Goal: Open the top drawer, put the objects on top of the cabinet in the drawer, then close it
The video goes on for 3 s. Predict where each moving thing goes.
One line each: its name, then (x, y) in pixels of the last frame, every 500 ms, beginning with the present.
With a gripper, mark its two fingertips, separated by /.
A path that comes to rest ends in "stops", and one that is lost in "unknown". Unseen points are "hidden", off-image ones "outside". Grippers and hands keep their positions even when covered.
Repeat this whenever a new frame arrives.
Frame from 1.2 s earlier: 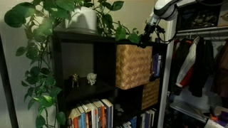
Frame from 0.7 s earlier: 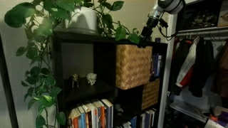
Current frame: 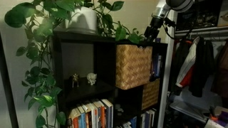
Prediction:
gripper: (150, 43)/(145, 43) (150, 48)/(147, 48) (147, 52)/(147, 52) (144, 52)/(143, 52) (141, 52)/(140, 52) (139, 53)/(139, 53) (143, 55)/(140, 55)

